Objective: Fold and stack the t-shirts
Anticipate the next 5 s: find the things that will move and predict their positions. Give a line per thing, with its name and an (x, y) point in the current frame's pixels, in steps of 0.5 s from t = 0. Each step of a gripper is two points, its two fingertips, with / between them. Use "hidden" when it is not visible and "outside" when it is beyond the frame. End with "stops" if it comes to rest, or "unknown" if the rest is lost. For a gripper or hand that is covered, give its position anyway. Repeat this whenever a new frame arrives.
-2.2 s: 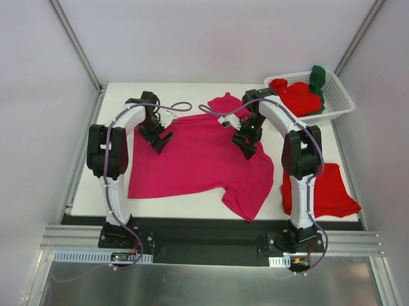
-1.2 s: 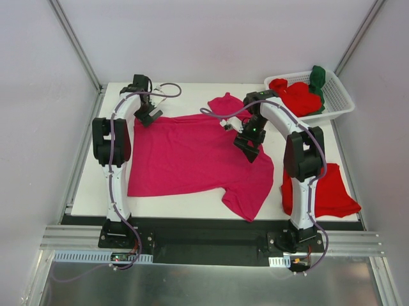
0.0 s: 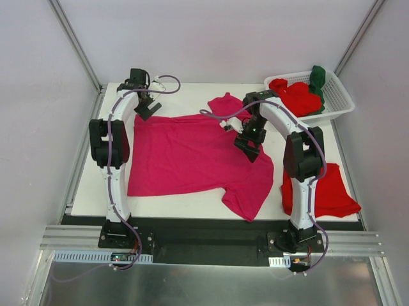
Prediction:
magenta t-shirt: (204, 156) (203, 155) (203, 154) (202, 153) (199, 150) stops
robot's left gripper: (130, 102)/(144, 117) (132, 109)/(144, 124) (130, 100)/(141, 116) (128, 96)/(139, 112) (127, 95)/(139, 110) (120, 67)/(139, 86) (138, 154)/(147, 175) (130, 155)/(136, 177) (126, 168)/(129, 191) (128, 167)/(131, 190) (131, 172)/(132, 195)
robot's right gripper: (252, 162)/(256, 148) (253, 163)/(257, 150) (253, 164)/(257, 150) (252, 156)/(258, 140) (252, 149)/(259, 133) (256, 152)/(263, 134) (255, 185)/(253, 161) (262, 209)/(254, 185) (252, 218)/(240, 194) (248, 223)/(235, 200) (238, 230)/(228, 207)

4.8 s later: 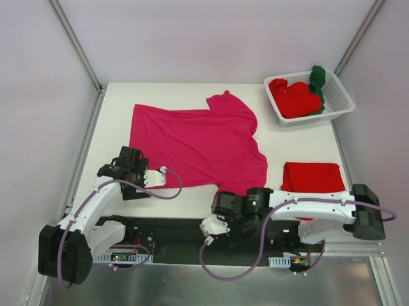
robot's left gripper: (131, 170)/(132, 193) (131, 176)/(132, 198) (129, 179)/(129, 201) (128, 178)/(129, 200) (127, 180)/(129, 202) (126, 180)/(128, 203) (126, 181)/(127, 203) (126, 175)/(128, 197) (128, 177)/(129, 197) (130, 177)/(131, 197) (130, 180)/(131, 195)
robot's right gripper: (243, 231)/(232, 209) (236, 231)/(226, 208) (245, 237)/(236, 215) (242, 226)/(236, 204) (242, 220)/(238, 200) (242, 224)/(237, 208) (243, 222)/(239, 206) stops

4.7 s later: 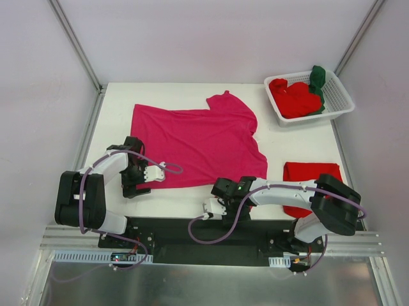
robot's left gripper: (130, 178)/(131, 197) (130, 182)/(131, 193) (129, 181)/(130, 198) (127, 182)/(128, 199) (128, 182)/(128, 196) (128, 185)/(128, 190) (128, 189)/(128, 189) stops
robot's right gripper: (242, 220)/(239, 207) (242, 220)/(239, 207) (242, 220)/(239, 207) (242, 220)/(239, 208) (241, 219)/(238, 207) (241, 218)/(238, 208) (240, 213)/(240, 213) (237, 200)/(237, 200) (237, 179)/(237, 179) (232, 159)/(232, 159) (228, 151)/(228, 151)

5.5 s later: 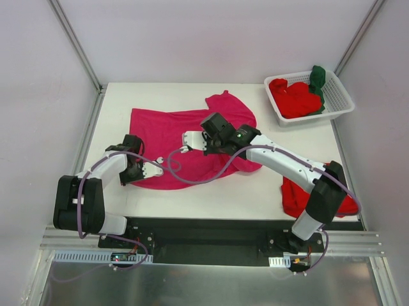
robot's left gripper: (127, 182)/(127, 182) (124, 171)/(124, 172) (130, 178)/(130, 178) (128, 181)/(128, 181) (126, 177)/(126, 178) (125, 173)/(125, 174) (124, 170)/(124, 170) (124, 163)/(124, 163) (124, 160)/(124, 161) (116, 159)/(116, 159) (117, 158)/(117, 158)
robot's right gripper: (219, 142)/(219, 142) (219, 139)/(219, 139) (222, 139)/(222, 139) (224, 133)/(224, 133) (224, 135)/(224, 135) (222, 137)/(222, 137) (221, 137)/(221, 136) (219, 130)/(219, 130) (218, 130)/(218, 130) (227, 127)/(227, 127) (230, 126)/(230, 125)

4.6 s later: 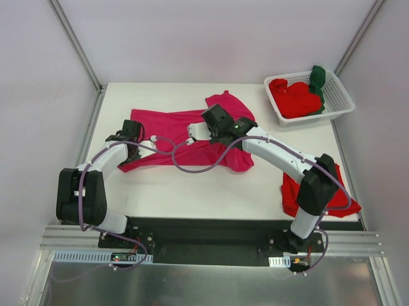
robot's left gripper: (116, 159)/(116, 159) (118, 157)/(118, 158) (123, 149)/(123, 150) (129, 137)/(129, 138) (132, 139)/(132, 140) (135, 135)/(135, 136) (134, 130)/(137, 145) (138, 125)/(142, 146) (136, 122)/(142, 144) (140, 136)/(147, 157) (136, 137)/(149, 153)
robot's right gripper: (229, 126)/(229, 126) (235, 125)/(235, 125) (248, 124)/(248, 124) (252, 121)/(252, 121) (252, 120)/(252, 120) (250, 118)/(250, 118) (249, 117)/(249, 117) (247, 115)/(247, 115) (245, 119)/(244, 98) (253, 164)/(255, 145) (246, 176)/(254, 165)

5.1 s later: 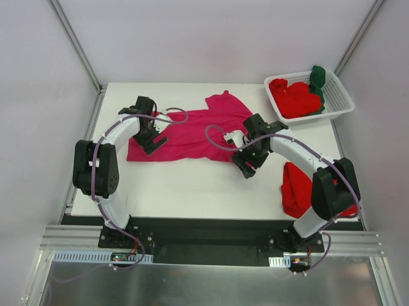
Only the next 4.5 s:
robot's left gripper: (137, 138)/(150, 154) (142, 142)/(156, 156) (141, 144)/(155, 158) (140, 144)/(154, 158) (135, 150)/(148, 163) (132, 157)/(145, 170) (132, 157)/(145, 170) (132, 157)/(145, 170) (132, 156)/(145, 170) (131, 154)/(143, 166)
robot's right gripper: (246, 177)/(254, 166) (246, 165)/(254, 156) (246, 163)/(252, 156) (248, 168)/(253, 162) (247, 172)/(252, 166) (249, 170)/(254, 163) (252, 164)/(252, 164) (258, 164)/(258, 164) (265, 172)/(265, 172) (265, 172)/(265, 172)

